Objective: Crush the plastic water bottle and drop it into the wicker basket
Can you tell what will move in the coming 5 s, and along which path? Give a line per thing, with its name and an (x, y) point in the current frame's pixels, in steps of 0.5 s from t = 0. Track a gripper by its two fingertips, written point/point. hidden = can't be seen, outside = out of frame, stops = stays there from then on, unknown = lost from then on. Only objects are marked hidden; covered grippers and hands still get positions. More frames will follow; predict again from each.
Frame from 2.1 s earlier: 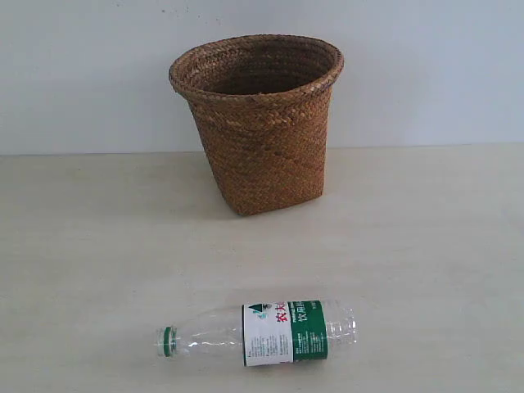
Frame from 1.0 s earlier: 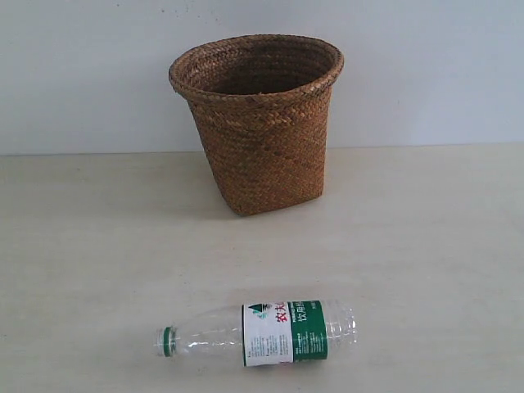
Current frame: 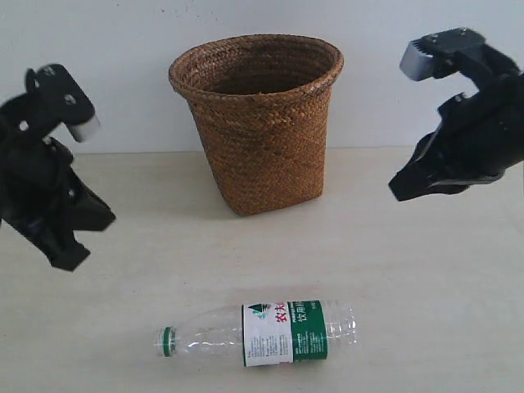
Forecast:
robot's left gripper: (111, 223)/(113, 227) (173, 279)/(167, 345) (181, 306)/(170, 371) (181, 315)/(171, 376) (181, 331)/(177, 360) (181, 331)/(177, 359) (180, 331)/(177, 360) (181, 329)/(178, 357) (183, 329)/(180, 357) (176, 333)/(173, 361) (176, 333)/(172, 362)
robot's right gripper: (394, 194)/(394, 193) (331, 247)/(331, 247) (318, 261)/(318, 261) (315, 282)/(315, 282) (305, 272)/(305, 271) (276, 314)/(277, 314) (282, 335)/(283, 335) (291, 349)/(291, 349) (293, 346)/(293, 346) (290, 296)/(290, 296) (237, 306)/(237, 306)

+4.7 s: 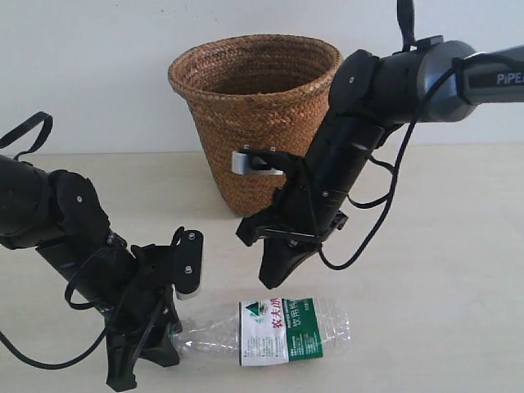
clear plastic water bottle with green and white label: (255, 332) (252, 332) (253, 332) (253, 331) (252, 329) (259, 283) (258, 156) (256, 42) (264, 92) hidden hidden
robot's left gripper: (176, 333)/(172, 362) (174, 334)/(170, 363) (170, 337)/(166, 365) (173, 334)/(170, 362) (173, 333)/(170, 361) (175, 296)/(173, 325) (187, 198)/(187, 229) outside/(235, 65) (210, 10)/(233, 54) (157, 93)/(159, 95) (39, 173)/(42, 175)
robot's right gripper: (265, 285)/(265, 285) (227, 318)/(227, 318) (227, 343)/(227, 343) (239, 320)/(239, 320) (285, 239)/(285, 239) (388, 250)/(389, 250) (423, 291)/(423, 291) (411, 284)/(411, 284) (408, 283)/(408, 283) (389, 236)/(389, 236) (459, 243)/(459, 243)

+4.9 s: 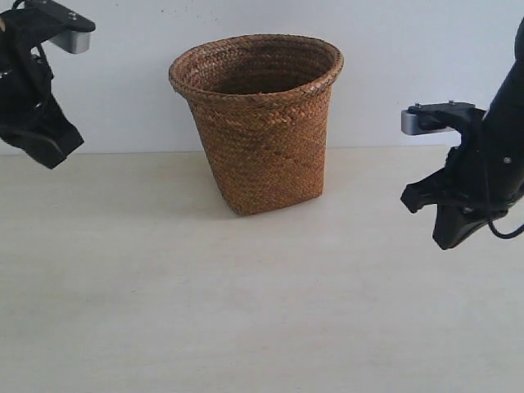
robot's left gripper: (58, 161)/(60, 163) outside outside outside outside outside outside outside outside outside outside
robot's right gripper: (439, 245)/(439, 245) outside outside outside outside outside outside stops

